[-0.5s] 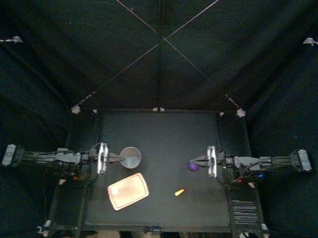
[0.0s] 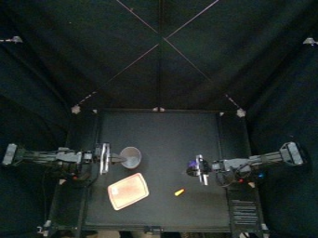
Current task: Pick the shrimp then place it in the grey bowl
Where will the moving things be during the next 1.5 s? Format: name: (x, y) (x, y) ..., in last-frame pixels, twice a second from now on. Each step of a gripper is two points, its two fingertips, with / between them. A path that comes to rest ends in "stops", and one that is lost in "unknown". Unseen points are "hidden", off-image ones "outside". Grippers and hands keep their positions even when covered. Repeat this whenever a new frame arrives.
right gripper: (187, 174)/(187, 170) (180, 187)/(178, 180) (178, 195)/(175, 185) (179, 198)/(175, 188)

